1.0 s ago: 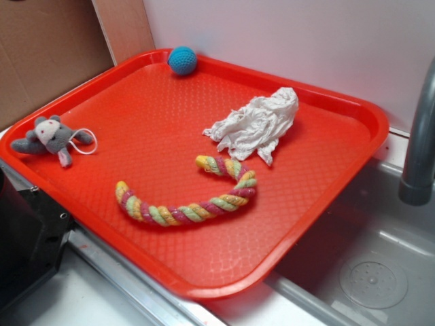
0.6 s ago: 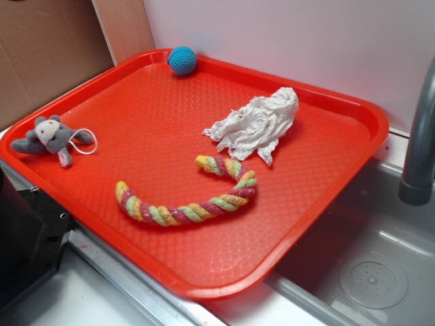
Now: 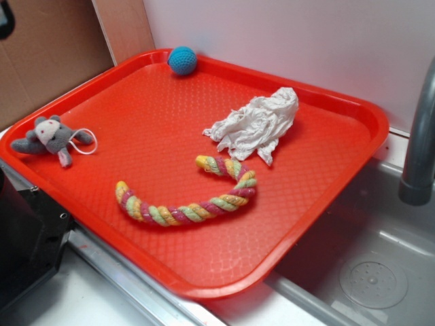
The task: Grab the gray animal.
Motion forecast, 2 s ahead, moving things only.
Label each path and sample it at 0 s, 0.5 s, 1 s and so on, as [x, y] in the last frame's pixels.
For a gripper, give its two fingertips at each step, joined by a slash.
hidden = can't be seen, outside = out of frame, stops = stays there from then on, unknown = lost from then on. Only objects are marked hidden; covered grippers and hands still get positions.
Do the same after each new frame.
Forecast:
gray plush animal: [52, 138] [52, 138] [52, 138] [54, 133] [62, 126]
robot's right gripper: outside/[4, 32] [1, 61]/outside [39, 91]/[24, 122] [55, 123]/[41, 153] [67, 126]/[59, 147]

